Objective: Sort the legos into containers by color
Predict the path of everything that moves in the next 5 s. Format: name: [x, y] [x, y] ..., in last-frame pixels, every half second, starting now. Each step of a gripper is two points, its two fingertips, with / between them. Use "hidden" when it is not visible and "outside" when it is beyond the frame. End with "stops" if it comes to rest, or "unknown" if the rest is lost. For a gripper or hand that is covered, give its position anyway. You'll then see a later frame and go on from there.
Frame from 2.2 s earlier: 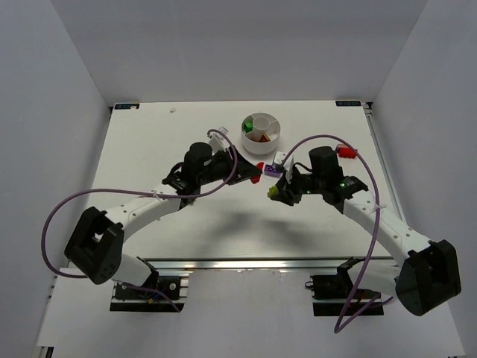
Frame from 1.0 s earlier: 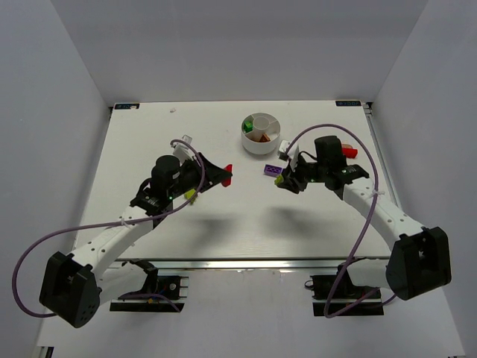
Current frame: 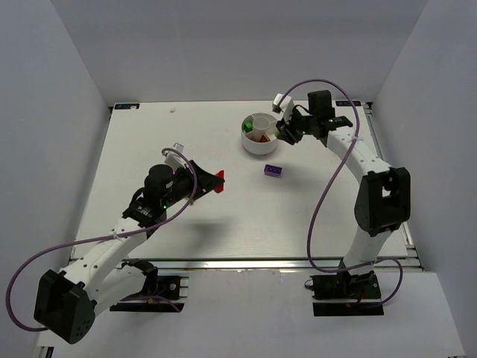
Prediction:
red lego brick: [218, 181] [216, 182] [216, 183] [217, 184] [219, 180] [227, 177] [235, 176] [236, 175] [238, 175] [241, 176] [249, 150]
robot's left gripper: [218, 182]/[223, 179] [215, 183]/[221, 180] [215, 184]/[220, 181] [216, 185]/[221, 182] [218, 181]/[223, 179] [229, 179]/[236, 181] [232, 177]/[239, 182] [235, 176]/[242, 180] [237, 176]/[244, 181] [238, 177]/[245, 181] [225, 169]/[243, 175]
robot's right gripper: [277, 137]/[281, 129] [274, 132]/[278, 125] [273, 133]/[277, 127] [272, 133]/[278, 125] [274, 132]/[281, 123] [271, 138]/[278, 132] [246, 171]/[254, 172] [239, 175]/[247, 177] [237, 175]/[244, 177] [238, 175]/[239, 175] [242, 150]/[243, 150]

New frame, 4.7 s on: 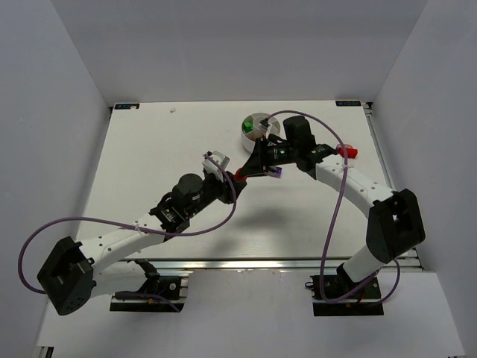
red lego brick: [241, 176] [254, 136] [269, 109] [272, 105] [269, 113] hidden hidden hidden hidden hidden hidden
robot's left gripper: [236, 175]/[245, 181] [221, 169]/[240, 174] [202, 183]/[220, 183] [192, 190]/[211, 187] [192, 192]/[210, 189] [192, 193]/[210, 189] [180, 190]/[184, 188] [170, 194]/[186, 182] [175, 198]/[190, 186] [179, 195]/[194, 183] [180, 196]/[195, 183]
robot's right gripper: [238, 174]/[239, 175] [249, 136]/[251, 136] [274, 93]/[276, 93] [271, 105]/[273, 105] [269, 109]/[271, 108] [264, 111]/[275, 109] [286, 107]/[290, 104] [290, 156]/[303, 142] [294, 158]/[308, 145] [295, 162]/[309, 149] [294, 168]/[308, 156]

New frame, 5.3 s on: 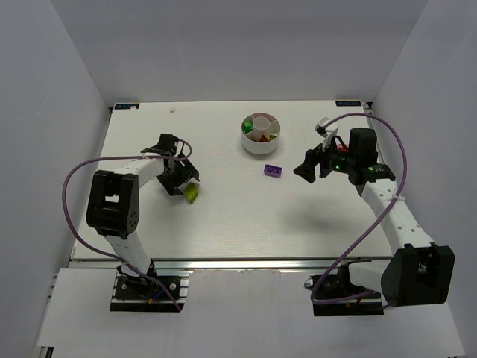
lime green lego brick: [191, 192] [193, 192] [195, 192] [194, 194] [193, 194] [193, 194] [193, 194] [194, 195] [201, 195] [210, 193] [211, 194]
small lime green lego piece: [192, 199] [194, 198] [197, 199] [196, 200] [195, 200] [195, 200] [195, 200] [194, 201] [199, 201] [208, 197] [207, 198]
robot's left gripper: [182, 193]/[198, 181] [188, 191]/[200, 182] [188, 193]/[201, 185] [182, 195]/[197, 188] [178, 188]/[195, 179] [167, 200]/[185, 188] [151, 208]/[170, 194] [145, 211]/[164, 196] [157, 213]/[175, 198] [190, 200]/[202, 189] [201, 195]/[210, 187]
robot's right gripper: [294, 169]/[308, 158] [294, 169]/[308, 157] [294, 170]/[307, 158] [292, 173]/[305, 161] [262, 218]/[263, 196] [217, 224]/[217, 202] [196, 210]/[201, 190] [190, 203]/[195, 187] [199, 205]/[201, 194] [212, 203]/[214, 190] [210, 204]/[211, 191]

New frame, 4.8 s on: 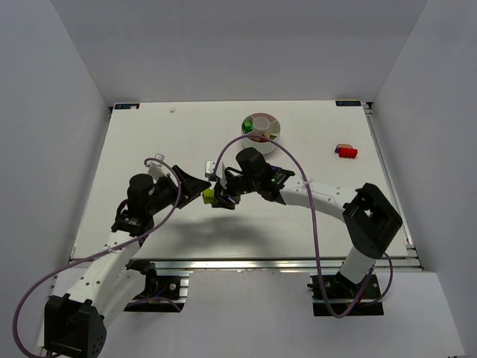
lime green lego brick: [210, 195] [212, 194] [213, 195] [221, 195] [248, 166] hidden [273, 136] stops
robot's right gripper: [211, 205]/[212, 192] [210, 202]/[211, 189] [210, 205]/[211, 191] [214, 206]/[214, 193] [241, 180]/[246, 169] [265, 134]/[275, 130] [273, 138]/[283, 134] [274, 138]/[283, 134] [273, 138]/[282, 132] [270, 134]/[279, 128] [269, 135]/[280, 127]

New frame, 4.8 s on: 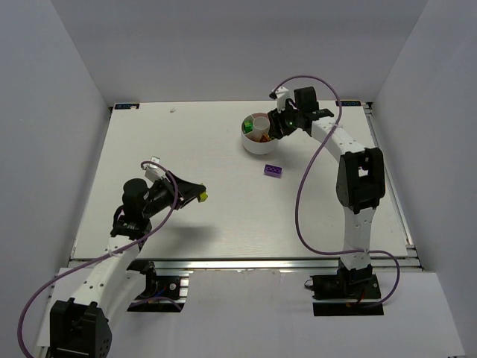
small lime green lego piece: [202, 196] [216, 181] [225, 172] hidden hidden hidden hidden hidden [274, 128] stops
robot's left gripper: [201, 190]/[204, 187] [203, 187]/[206, 183] [240, 146]/[246, 145] [271, 117]/[278, 120] [273, 111]/[281, 115] [273, 115]/[280, 118] [271, 118]/[279, 122] [269, 116]/[280, 120] [245, 103]/[261, 105] [202, 174]/[219, 171] [191, 183]/[206, 177]
robot's right gripper: [270, 134]/[278, 128] [269, 133]/[280, 125] [303, 116]/[303, 116] [317, 134]/[317, 134] [323, 143]/[323, 143] [324, 142]/[324, 142] [324, 143]/[324, 143] [323, 146]/[326, 144] [332, 154]/[351, 155] [343, 139]/[363, 133] [339, 153]/[360, 152]

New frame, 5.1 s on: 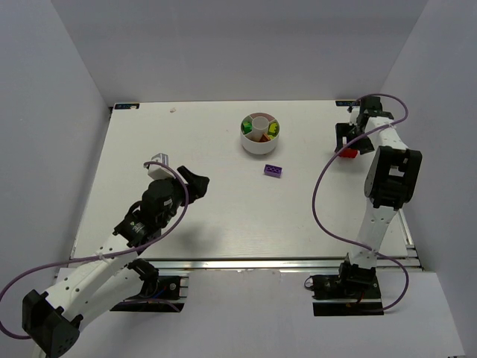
red lego brick: [348, 153] [347, 152] [345, 152] [341, 155] [321, 158] [285, 175] [268, 180] [267, 178] [266, 178] [268, 182] [279, 188]
purple lego piece with orange print: [343, 148] hidden hidden [335, 151] [314, 157] [279, 179] [261, 184] [261, 183] [260, 182] [255, 181] [236, 166]
robot's left gripper: [192, 184]/[207, 178] [192, 184]/[207, 178] [195, 183]/[210, 177] [209, 180]/[222, 176] [234, 176]/[245, 173] [250, 174]/[260, 172] [255, 178]/[264, 177] [255, 182]/[263, 181] [258, 183]/[263, 182] [249, 179]/[254, 178] [234, 165]/[239, 163]
robot's right gripper: [339, 154]/[360, 154] [338, 156]/[357, 157] [338, 153]/[355, 153] [338, 153]/[353, 154] [316, 163]/[326, 153] [281, 185]/[283, 168] [264, 191]/[266, 173] [264, 190]/[266, 172] [263, 189]/[266, 171] [267, 193]/[270, 175] [280, 192]/[286, 177]

